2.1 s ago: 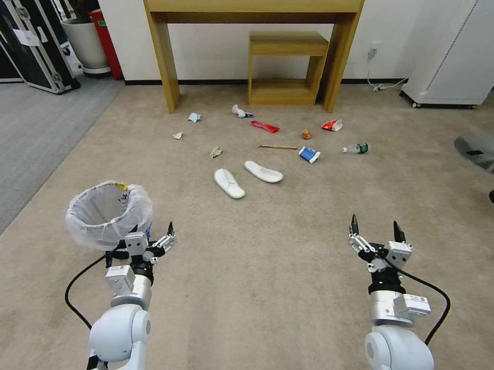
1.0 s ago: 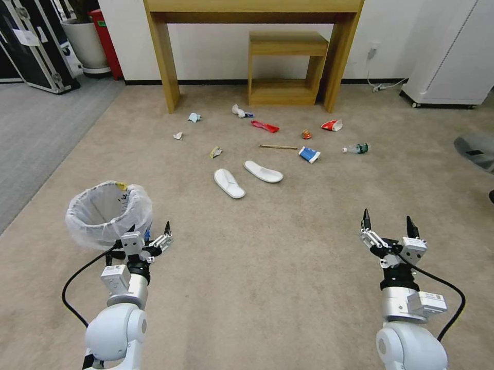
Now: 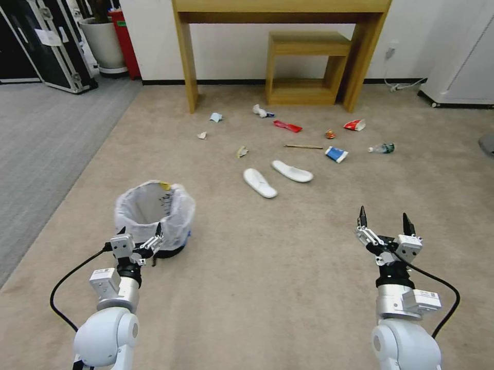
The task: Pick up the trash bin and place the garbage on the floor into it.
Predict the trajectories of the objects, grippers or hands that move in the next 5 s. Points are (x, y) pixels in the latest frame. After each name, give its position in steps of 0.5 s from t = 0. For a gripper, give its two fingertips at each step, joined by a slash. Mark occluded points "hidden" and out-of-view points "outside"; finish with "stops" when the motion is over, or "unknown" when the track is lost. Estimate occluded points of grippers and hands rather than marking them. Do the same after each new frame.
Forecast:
trash bin with white liner: (155, 219) (163, 220) (170, 221) (169, 228) (166, 240) (162, 257) (157, 267) stops
white slipper: (260, 183) (265, 184) (271, 185) (272, 189) (273, 197) (275, 207) (276, 213) stops
white slipper: (293, 172) (298, 173) (303, 173) (305, 177) (307, 184) (310, 193) (312, 199) stops
robot's left gripper: (126, 231)/(161, 225) (124, 232)/(160, 227) (124, 234)/(159, 228) (124, 235)/(159, 229) (124, 235)/(159, 229) (124, 235)/(160, 229) (122, 237)/(157, 230) (102, 244)/(136, 236) (109, 260)/(142, 252) (102, 262)/(135, 256) (103, 266)/(135, 261)

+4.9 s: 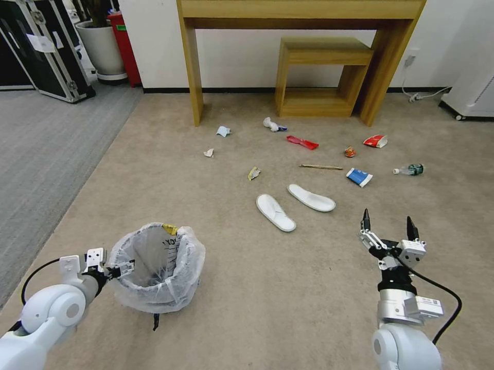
trash bin with white liner: (157, 267) (157, 269) (156, 270) (158, 264) (155, 242) (161, 244) stops
white slipper: (276, 213) (276, 213) (276, 213) (276, 213) (276, 213) (276, 213) (276, 213) (276, 213) (276, 228) (278, 245) (281, 264)
white slipper: (312, 199) (312, 199) (312, 199) (312, 199) (312, 199) (312, 199) (312, 199) (312, 199) (314, 212) (318, 226) (324, 243)
robot's left gripper: (103, 267)/(135, 262) (108, 269)/(136, 264) (117, 270)/(130, 268) (124, 267)/(125, 267) (119, 238)/(119, 238) stops
robot's right gripper: (410, 219)/(368, 211) (412, 220)/(369, 212) (411, 220)/(369, 212) (410, 222)/(368, 213) (408, 222)/(367, 213) (416, 221)/(373, 212) (426, 219)/(382, 209) (436, 221)/(390, 211) (432, 219)/(387, 209) stops

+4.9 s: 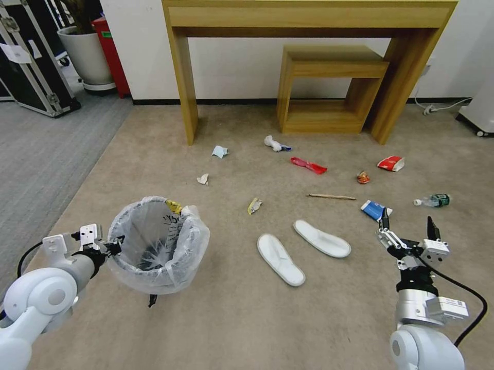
white slipper: (280, 261) (284, 278) (285, 284) (285, 284) (285, 284) (285, 284) (285, 284) (285, 284) (285, 284) (285, 286) (286, 279)
white slipper: (323, 240) (328, 255) (330, 261) stops
robot's left gripper: (123, 238)/(123, 238) (123, 238)/(123, 238) (124, 239)/(124, 239) (128, 240)/(128, 240) (127, 245)/(127, 245) (125, 248)/(125, 248) (125, 248)/(125, 248) (123, 246)/(123, 246) stops
robot's right gripper: (431, 219)/(386, 210) (430, 220)/(386, 210) (427, 222)/(383, 212) (395, 240)/(361, 230) (366, 264)/(335, 258) (332, 269)/(305, 272) (309, 272)/(285, 280) (296, 267)/(273, 276) (285, 269)/(264, 277) (284, 273)/(276, 276) (281, 275)/(281, 275)

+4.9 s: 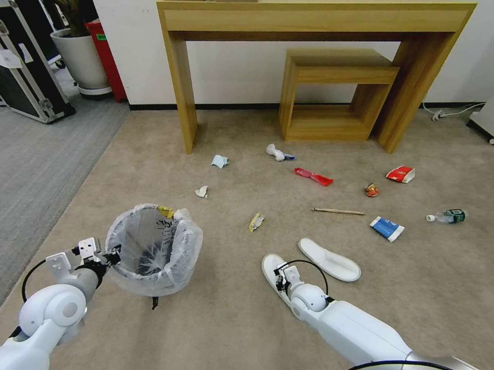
trash bin with white liner: (154, 250) (155, 249) (157, 249) stops
white slipper: (286, 286) (283, 250) (268, 218) (213, 207) (158, 197) (145, 212) (139, 222) (140, 224) (148, 239) (152, 249) (151, 250)
robot's right gripper: (280, 275)/(280, 275) (285, 260)/(285, 260) (271, 195)/(271, 195) (223, 169)/(223, 169) (162, 195)/(162, 196) (138, 217)/(138, 217) (137, 223)/(137, 223) (138, 223)/(138, 223) (144, 223)/(137, 233) (192, 176)/(168, 196) (312, 142)/(281, 148)

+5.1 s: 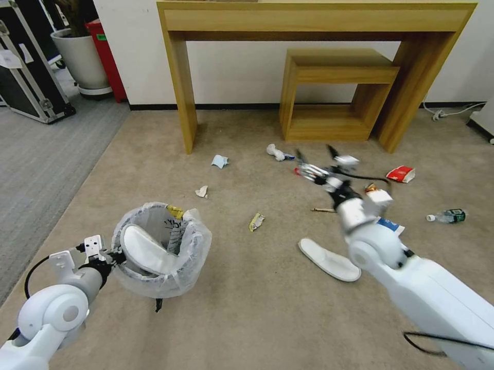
trash bin with white liner: (161, 250) (160, 251) (159, 251) (158, 249) (156, 249) (155, 249) (155, 251) (153, 254) (144, 259) (135, 265) (135, 267)
white slipper: (151, 251) (151, 251) (150, 252) (148, 251) (147, 250) (146, 251) (146, 252) (144, 255) (135, 261) (125, 266) (126, 269)
white slipper: (330, 261) (330, 261) (330, 262) (332, 269) (336, 284) (342, 300) (345, 312) (347, 317) stops
robot's left gripper: (126, 244)/(127, 244) (124, 243)/(125, 243) (124, 243)/(124, 243) (122, 244)/(122, 244) (121, 243)/(121, 243) (120, 243)/(120, 243) (120, 245)/(120, 245) (120, 246)/(120, 246) (109, 254)/(109, 254) (96, 262)/(96, 262) (98, 265)/(98, 264)
robot's right gripper: (335, 149)/(303, 151) (406, 186)/(369, 181) (416, 202)/(376, 197) (408, 204)/(370, 201) (406, 203)/(367, 201) (402, 203)/(364, 200) (402, 202)/(364, 200) (401, 202)/(363, 200) (400, 201)/(363, 198) (399, 201)/(362, 199) (401, 206)/(365, 203)

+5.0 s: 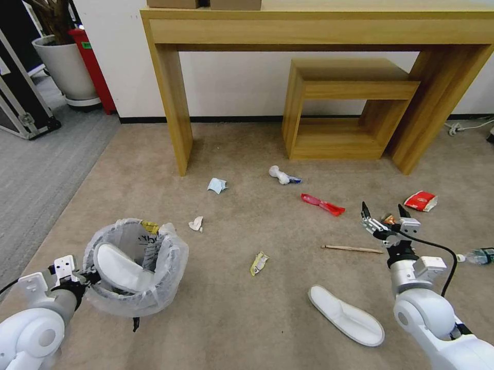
trash bin with white liner: (135, 267) (135, 267) (134, 267) (133, 267) (131, 267) (130, 267) (131, 266) (133, 266) (136, 266) (146, 264) (143, 262)
white slipper: (126, 269) (126, 268) (126, 269) (124, 269) (122, 270) (120, 270) (122, 270) (124, 269) (127, 269) (137, 266) (134, 264)
white slipper: (347, 317) (347, 317) (347, 317) (347, 317) (347, 317) (347, 317) (335, 283) (323, 250) (299, 211) (225, 151) (161, 208)
robot's left gripper: (98, 265)/(98, 264) (99, 264)/(99, 264) (99, 266)/(99, 266) (98, 266)/(98, 265) (98, 267)/(98, 267) (93, 267)/(93, 267) (94, 267)/(94, 267) (93, 268)/(93, 268) (101, 265)/(101, 265) (109, 262)/(109, 262) (107, 260)/(107, 260)
robot's right gripper: (401, 206)/(365, 203) (385, 238)/(352, 238) (391, 276)/(360, 285) (398, 303)/(374, 323) (369, 312)/(347, 330) (359, 309)/(342, 323) (351, 314)/(346, 318) (345, 306)/(345, 306) (302, 206)/(301, 206) (229, 170)/(228, 170) (170, 222)/(170, 222)

